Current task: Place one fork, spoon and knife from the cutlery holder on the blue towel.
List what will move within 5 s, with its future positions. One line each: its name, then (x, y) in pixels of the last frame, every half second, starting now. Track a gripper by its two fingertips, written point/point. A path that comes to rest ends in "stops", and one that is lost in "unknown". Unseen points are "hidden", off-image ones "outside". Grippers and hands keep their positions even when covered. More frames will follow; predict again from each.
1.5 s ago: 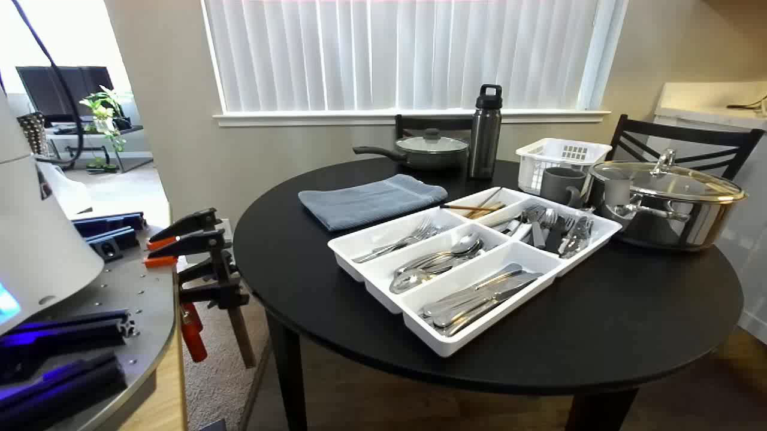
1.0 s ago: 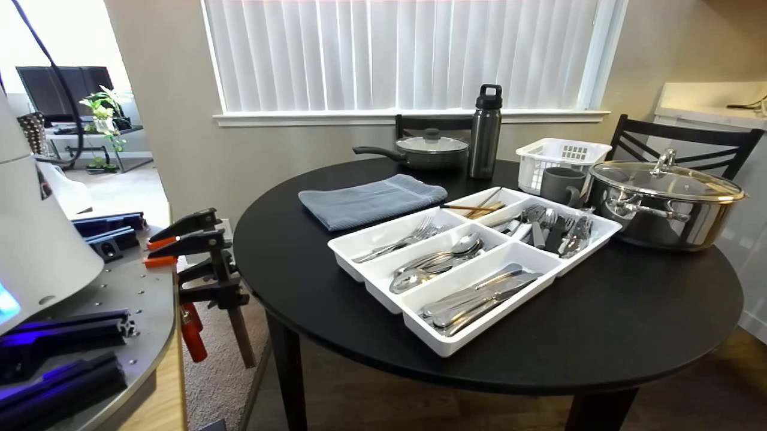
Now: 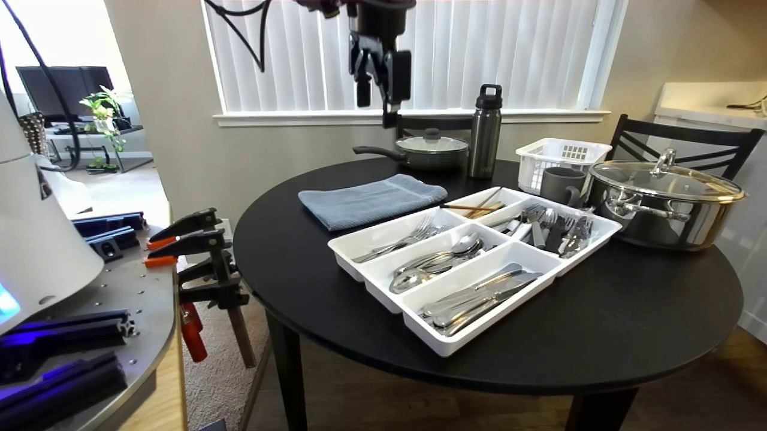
gripper: (388, 128)/(364, 110) (397, 189)/(371, 170) (411, 223)/(386, 205) (411, 224)/(386, 206) (405, 241)/(384, 225) (403, 240)/(391, 231) (401, 232)/(378, 210) (424, 231)/(396, 209) (414, 245)/(396, 231) (410, 258)/(394, 245) (410, 254)/(407, 251)

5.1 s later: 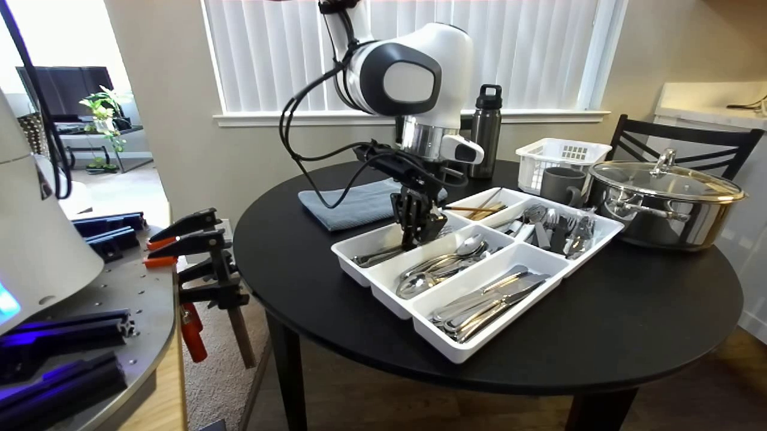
silver fork: (401, 249) (408, 232) (415, 214) (403, 231) (402, 242) (405, 247) (410, 240) (412, 216) (401, 197) (386, 186) (378, 181)
gripper: (410, 253)/(407, 251) (416, 245)/(413, 243) (420, 218)/(417, 217) (408, 235)/(405, 233) (409, 245)/(406, 244) (412, 247)/(410, 246) (415, 243)/(414, 242) (419, 211)/(418, 211) (411, 194)/(410, 193) (393, 187)/(392, 186) (381, 174)/(380, 174)

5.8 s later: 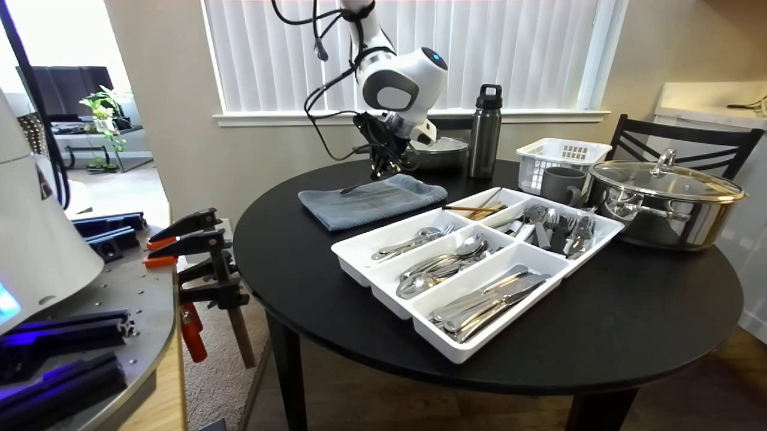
gripper: (375, 179)/(374, 179) (372, 178)/(371, 178) (374, 180)/(373, 179) (380, 182)/(371, 173) (397, 175)/(378, 160) (424, 173)/(396, 166) (447, 204)/(414, 196) (452, 236)/(421, 223) (439, 259)/(420, 246) (450, 255)/(433, 238) (451, 255)/(435, 238)

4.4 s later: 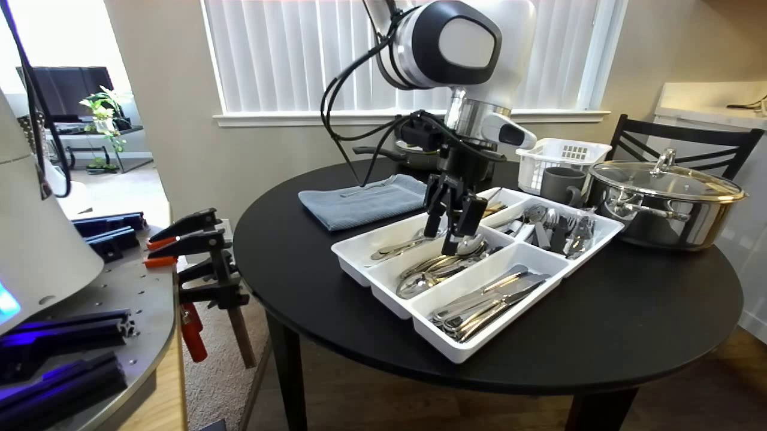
gripper: (447, 255)/(430, 238) (450, 255)/(434, 238) (459, 256)/(443, 239) (460, 270)/(446, 254) (468, 273)/(455, 257) (468, 270)/(456, 253) (468, 269)/(456, 253) (468, 259)/(463, 254) (462, 257)/(462, 257) (467, 243)/(467, 243) (470, 248)/(465, 243)

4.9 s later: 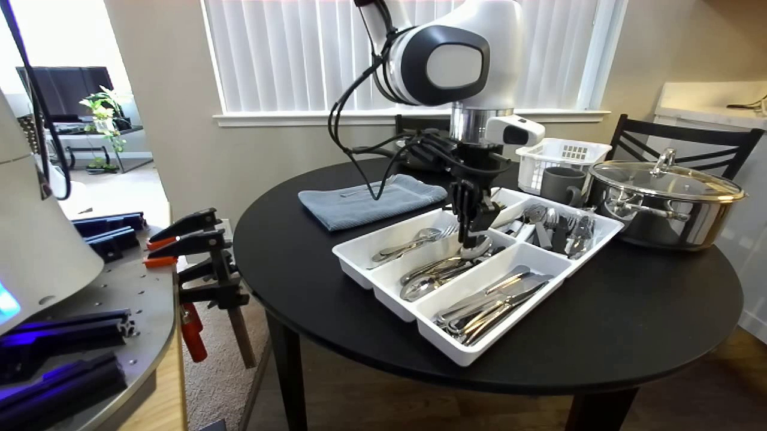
silver spoon: (448, 260) (448, 260) (448, 260) (448, 259) (448, 257) (447, 254) (432, 218) (415, 183) (386, 175) (382, 180) (384, 184)
gripper: (469, 247)/(465, 243) (468, 250)/(466, 248) (465, 258)/(459, 251) (458, 262)/(453, 256) (457, 259)/(456, 258) (459, 256)/(458, 255) (465, 218)/(463, 217) (426, 187)/(425, 186) (389, 176)/(389, 175) (387, 185)/(387, 184) (389, 189)/(388, 188)

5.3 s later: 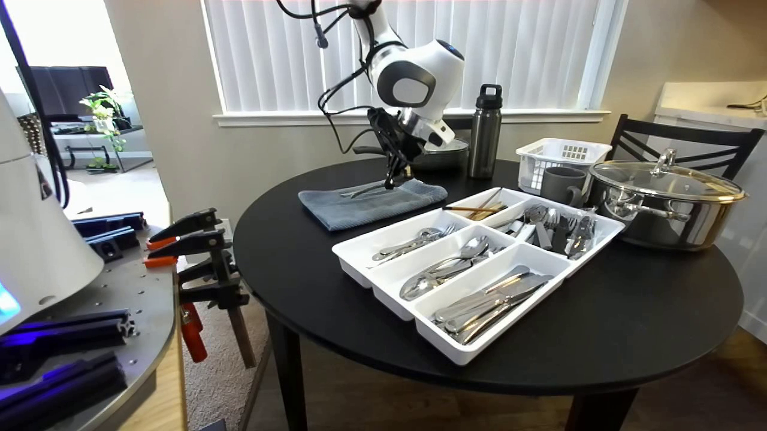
gripper: (389, 189)/(388, 188) (394, 193)/(390, 183) (418, 184)/(408, 163) (440, 182)/(422, 162) (474, 210)/(444, 193) (492, 245)/(459, 223) (495, 260)/(463, 236) (496, 260)/(466, 237) (505, 264)/(476, 240) (516, 287)/(491, 259) (495, 301)/(481, 282)

